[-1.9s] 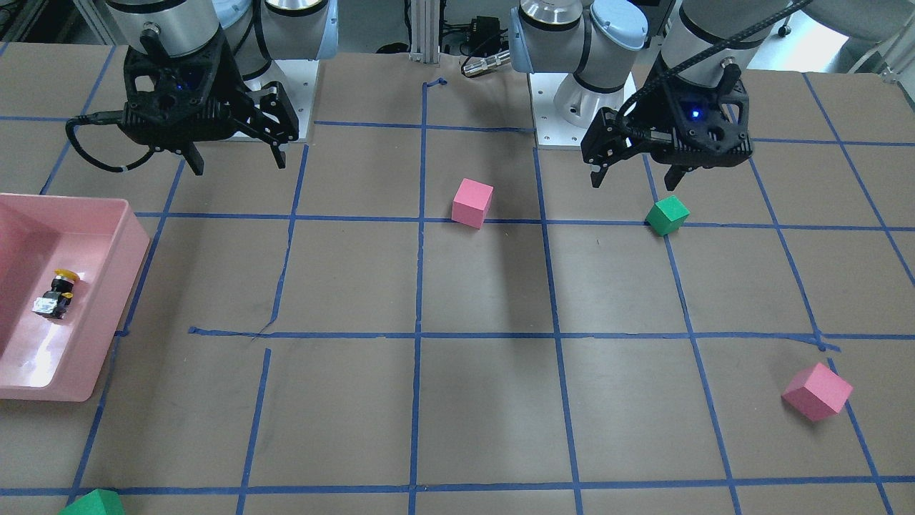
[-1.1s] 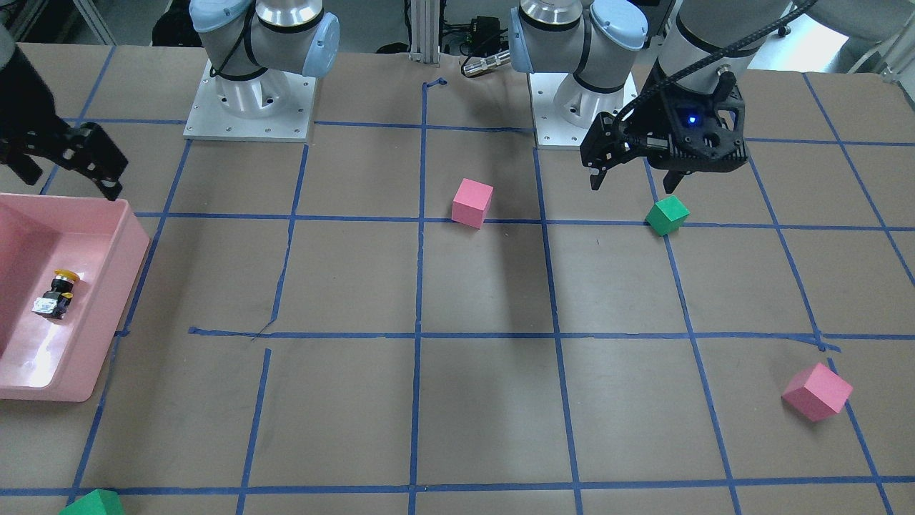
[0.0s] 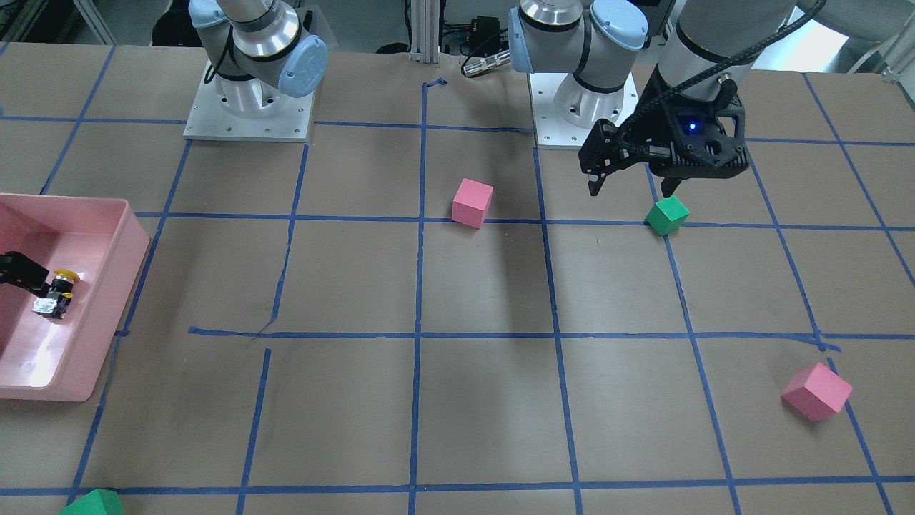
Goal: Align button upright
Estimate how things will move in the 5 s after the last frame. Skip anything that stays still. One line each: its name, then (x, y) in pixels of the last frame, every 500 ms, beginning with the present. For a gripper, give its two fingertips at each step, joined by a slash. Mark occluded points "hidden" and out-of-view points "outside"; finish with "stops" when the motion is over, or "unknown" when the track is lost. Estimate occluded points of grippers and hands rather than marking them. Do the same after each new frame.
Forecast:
yellow-capped black push button: (56, 295) (56, 295) (56, 295) (56, 295) (56, 295) (56, 295) (57, 294) (59, 293) (68, 295) (92, 306) (116, 316)
robot's right gripper: (43, 293)/outside (66, 303)/(10, 299) (70, 308)/(14, 307) (71, 310)/(15, 309) (77, 309)/(21, 307) (78, 304)/(24, 301) (84, 300)/(32, 297) (73, 300)/(48, 299) (72, 294)/(48, 293) (37, 296)/(8, 296) (139, 319)/(109, 317)

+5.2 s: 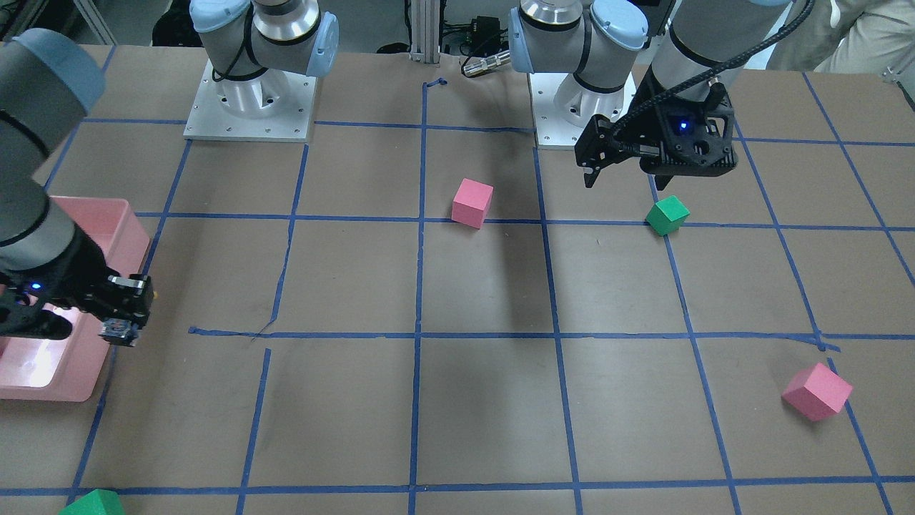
yellow-capped black push button: (126, 320) (286, 330) (393, 334) (406, 329) (419, 324) (427, 320) stops
robot's left gripper: (656, 185)/(591, 184) (657, 185)/(592, 184) (660, 187)/(594, 186) (664, 187)/(597, 186) (663, 188)/(597, 186) (662, 189)/(596, 187) (659, 190)/(593, 187) (678, 204)/(613, 204) (628, 227)/(567, 230) (538, 245)/(482, 248) (493, 253)/(441, 260)
robot's right gripper: (212, 320)/(182, 318) (361, 336)/(333, 341) (423, 321)/(399, 329) (437, 311)/(414, 318) (444, 312)/(419, 320) (439, 299)/(389, 316) (311, 260)/(250, 276) (243, 196)/(169, 210) (221, 175)/(136, 184) (239, 177)/(158, 180) (244, 184)/(168, 180)

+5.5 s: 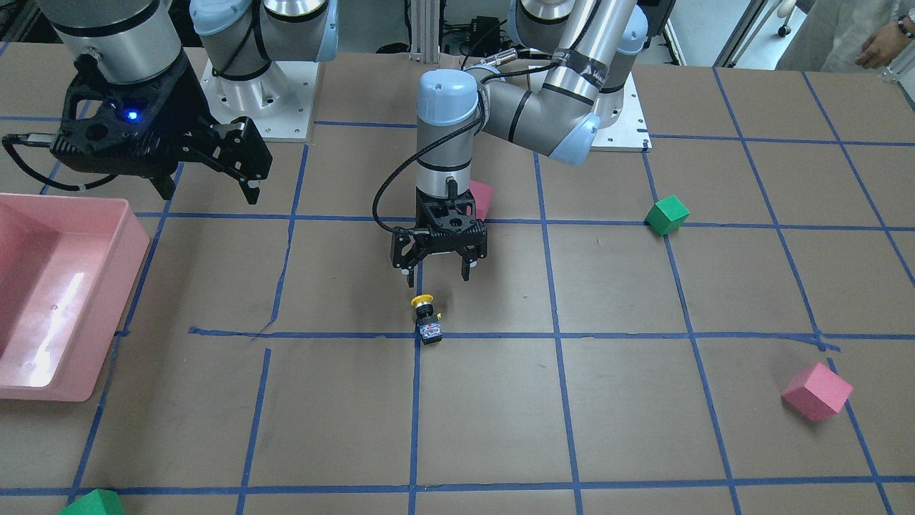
yellow-capped black push button: (427, 320) (427, 320) (427, 320) (425, 319) (416, 313) (412, 307) (417, 302) (421, 297) stops
robot's left gripper: (463, 278)/(413, 284) (452, 300)/(404, 307) (448, 310)/(405, 317) (433, 319)/(415, 322) (419, 313)/(401, 317) (409, 298)/(394, 307) (407, 292)/(397, 305) (418, 289)/(410, 303) (411, 286)/(404, 301) (411, 283)/(404, 298) (434, 286)/(424, 320)

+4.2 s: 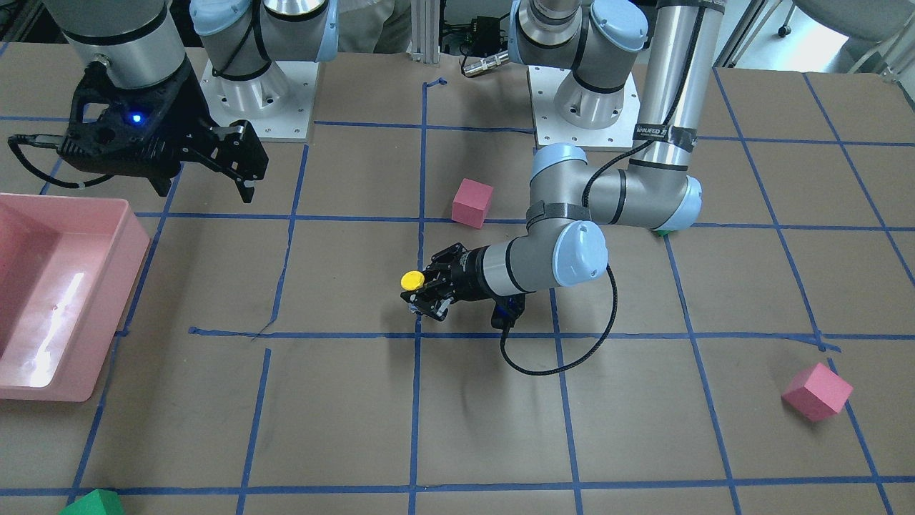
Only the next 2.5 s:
robot's left gripper: (409, 283)/(403, 299) (415, 285)/(409, 302) (447, 286)/(435, 330) (492, 301)/(472, 341) (634, 303)/(583, 321) (731, 255)/(661, 254)
robot's right gripper: (248, 198)/(172, 192) (247, 197)/(179, 193) (241, 198)/(189, 195) (240, 197)/(193, 194) (243, 196)/(189, 192) (251, 192)/(176, 186)

